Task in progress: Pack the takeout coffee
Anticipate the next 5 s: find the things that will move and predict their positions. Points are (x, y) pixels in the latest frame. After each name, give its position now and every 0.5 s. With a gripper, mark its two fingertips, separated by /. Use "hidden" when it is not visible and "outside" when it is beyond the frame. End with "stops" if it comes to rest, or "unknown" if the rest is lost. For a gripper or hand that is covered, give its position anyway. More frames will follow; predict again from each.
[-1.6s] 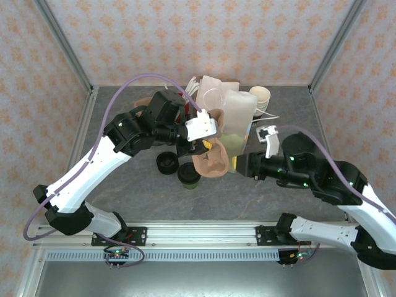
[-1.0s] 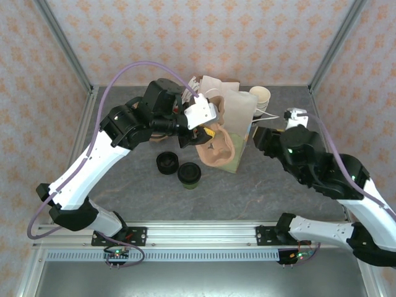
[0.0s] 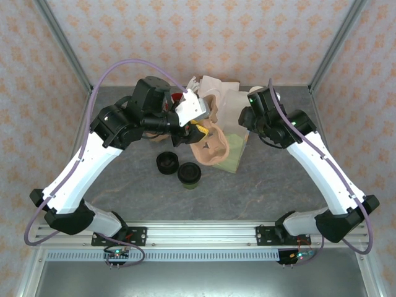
brown pulp cup carrier: (208, 132) (207, 132) (206, 132) (209, 131) (215, 137) (218, 142) (220, 145) stops
green and white paper bag: (235, 131) (234, 131) (233, 131) (229, 135) (227, 145) (227, 150) (227, 154) (226, 154) stops
robot's left gripper: (204, 122)/(207, 131) (203, 122)/(206, 131) (202, 122)/(205, 131) (205, 120)/(208, 129) (210, 125)/(213, 133) (216, 136)/(219, 143) (215, 137)/(219, 142) (216, 139)/(220, 144) (216, 136)/(219, 141) (217, 137)/(221, 142) (219, 142)/(222, 147)
robot's right gripper: (246, 117)/(258, 121) (247, 118)/(259, 122) (249, 119)/(259, 122) (247, 125)/(247, 125) (242, 136)/(242, 136) (244, 144)/(244, 144) (243, 148)/(243, 148) (244, 146)/(244, 146) (243, 143)/(243, 143) (242, 143)/(245, 143) (240, 138)/(247, 139)

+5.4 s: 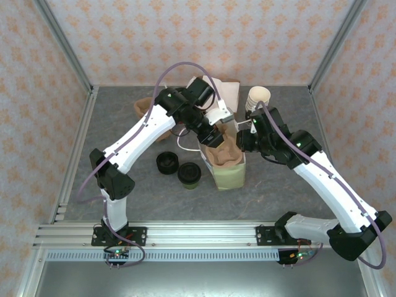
brown pulp cup carrier: (222, 146) (222, 144) (223, 145) (225, 145) (227, 143) (229, 141) (231, 140) (233, 138) stops
green and white paper bag: (224, 153) (225, 153) (225, 154) (226, 154) (229, 153) (231, 153) stops
robot's left gripper: (218, 138)/(222, 143) (219, 134)/(222, 139) (221, 139)/(223, 144) (226, 136)/(228, 141) (227, 132)/(229, 137) (229, 132)/(231, 136) (231, 129)/(234, 134) (233, 127)/(235, 131) (232, 127)/(234, 130) (232, 125)/(234, 129) (233, 122)/(235, 126)
robot's right gripper: (239, 138)/(244, 138) (238, 139)/(242, 138) (235, 140)/(239, 140) (237, 142)/(241, 141) (240, 146)/(249, 143) (238, 154)/(246, 152) (237, 156)/(247, 152) (236, 167)/(244, 162) (234, 176)/(239, 171) (240, 166)/(247, 160) (239, 157)/(248, 152)

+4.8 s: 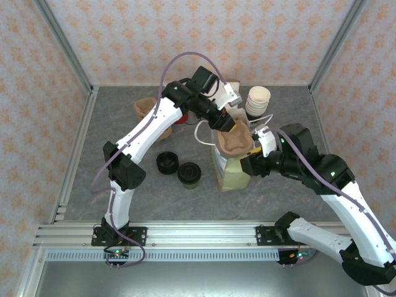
brown pulp cup carrier: (234, 135) (234, 137) (232, 142) (233, 146) (233, 147) (233, 149) (233, 149) (233, 151) (233, 153) (233, 155) (233, 158)
robot's left gripper: (232, 123)/(235, 127) (232, 123)/(235, 127) (230, 132)/(232, 135) (233, 136)/(235, 141) (233, 136)/(235, 141) (234, 139)/(236, 144) (233, 140)/(235, 146) (233, 145)/(235, 150) (234, 146)/(236, 151) (234, 146)/(236, 152) (234, 139)/(241, 153)
robot's right gripper: (240, 160)/(248, 155) (237, 156)/(245, 150) (241, 151)/(250, 146) (252, 139)/(264, 138) (249, 145)/(264, 144) (248, 143)/(261, 142) (250, 143)/(257, 143) (253, 143)/(255, 143) stops

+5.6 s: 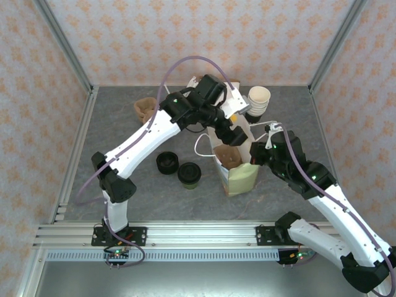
green and white paper bag: (235, 157) (239, 157) (239, 157) (239, 157) (239, 157) (237, 155) (236, 153) (234, 151) (232, 150) (231, 154) (230, 158)
robot's left gripper: (236, 120)/(246, 137) (190, 94)/(210, 106) (172, 107)/(193, 113) (159, 130)/(180, 133) (157, 137)/(177, 141) (159, 139)/(179, 142) (159, 140)/(179, 142) (162, 136)/(181, 138) (184, 119)/(202, 125) (167, 139)/(188, 141) (159, 164)/(181, 167)
robot's right gripper: (253, 144)/(253, 144) (254, 144)/(271, 148) (268, 108)/(293, 117) (244, 109)/(261, 115) (245, 126)/(257, 128) (247, 125)/(247, 125) (248, 125)/(248, 125) (248, 126)/(248, 126) (250, 124)/(250, 124) (251, 132)/(251, 132) (252, 135)/(252, 135)

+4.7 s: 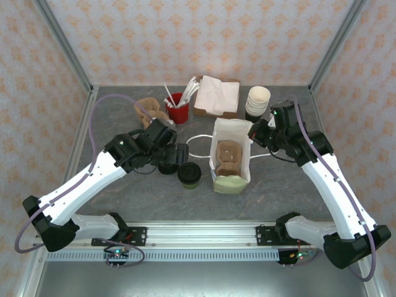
robot's left gripper: (162, 150)/(184, 152) (163, 167)/(184, 171) (170, 168)/(192, 173) (172, 169)/(193, 175) (172, 169)/(193, 174) (173, 169)/(194, 174) (176, 168)/(197, 173) (181, 169)/(199, 174) stops
robot's right gripper: (251, 132)/(251, 132) (253, 136)/(253, 136) (261, 128)/(275, 136) (253, 125)/(268, 129) (255, 137)/(268, 143) (258, 138)/(263, 141) (260, 138)/(260, 138) (260, 136)/(260, 136) stops

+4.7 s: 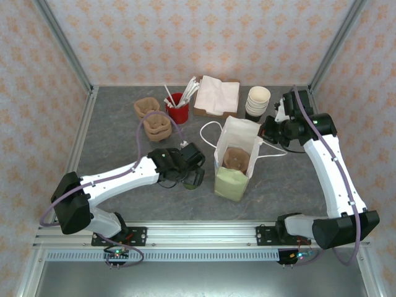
brown pulp cup carrier: (235, 165) (235, 165) (236, 159) (234, 155) (232, 153) (229, 154) (226, 157) (224, 161) (222, 162) stops
green and white paper bag: (237, 158) (237, 158) (238, 152) (231, 149) (228, 148) (225, 148) (223, 151) (222, 154) stops
green coffee cup with black lid: (189, 175) (189, 175) (183, 155) (179, 124) (197, 118) (211, 120) (220, 136) (226, 148) hidden hidden hidden
robot's left gripper: (180, 170)/(198, 176) (181, 171)/(197, 176) (174, 148)/(191, 153) (163, 122)/(182, 127) (176, 108)/(196, 114) (200, 122)/(218, 129) (212, 134)/(229, 142) (216, 142)/(232, 150) stops
robot's right gripper: (260, 134)/(260, 134) (261, 134)/(261, 134) (261, 128)/(261, 128) (256, 123)/(256, 123) (249, 122)/(249, 122) (249, 122)/(249, 122) (248, 128)/(248, 128) (245, 131)/(245, 131) (243, 134)/(243, 134) stops

